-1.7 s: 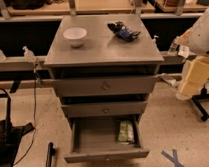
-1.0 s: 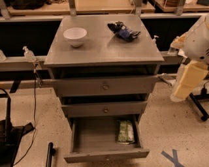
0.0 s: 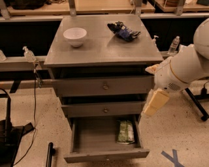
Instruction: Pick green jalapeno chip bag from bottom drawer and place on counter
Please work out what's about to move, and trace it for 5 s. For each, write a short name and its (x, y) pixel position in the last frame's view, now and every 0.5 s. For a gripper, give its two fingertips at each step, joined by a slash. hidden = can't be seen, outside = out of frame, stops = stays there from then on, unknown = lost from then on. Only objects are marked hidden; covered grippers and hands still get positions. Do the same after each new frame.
robot gripper with yellow fingers: (145, 69)/(144, 115) (146, 79)/(144, 119) (148, 91)/(143, 126) (150, 103)/(143, 134) (146, 109)/(140, 136) (140, 111)/(135, 135) (134, 113)/(130, 133) (134, 113)/(129, 134) (132, 114)/(126, 136) (131, 116)/(124, 137) (129, 118)/(122, 139)

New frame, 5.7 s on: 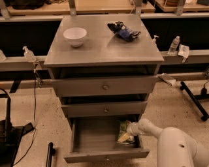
green jalapeno chip bag: (126, 132) (126, 132) (125, 131) (125, 129) (125, 126) (129, 127) (136, 125) (135, 122) (134, 113) (133, 103) (130, 94)
robot gripper with yellow fingers: (126, 122)/(119, 141) (125, 123)/(120, 137) (124, 125)/(121, 133) (123, 125)/(122, 129) (125, 121)/(124, 125) (129, 123)/(129, 126) (137, 121)/(137, 125) (137, 118)/(137, 121) (136, 109)/(136, 112) (135, 99)/(136, 102) (132, 89)/(133, 93)

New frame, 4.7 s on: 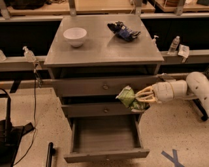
green jalapeno chip bag: (133, 100) (129, 90) (125, 79) (118, 64) (114, 52) (111, 43) (111, 36) (111, 41) (111, 46) (111, 52) (111, 56)
robot gripper with yellow fingers: (135, 96)/(136, 98) (131, 85)/(132, 88) (126, 73)/(128, 76) (120, 56)/(120, 60) (114, 44)/(115, 47) (112, 34)/(112, 38) (111, 26)/(112, 30) (111, 29)/(111, 36) (111, 32)/(111, 43) (112, 30)/(112, 51) (116, 23)/(114, 55)

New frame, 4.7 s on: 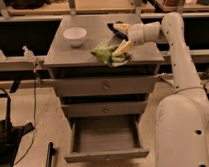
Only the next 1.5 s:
robot gripper with yellow fingers: (113, 25)/(113, 55) (118, 22)/(115, 55) (120, 18)/(116, 53) (121, 16)/(117, 51)

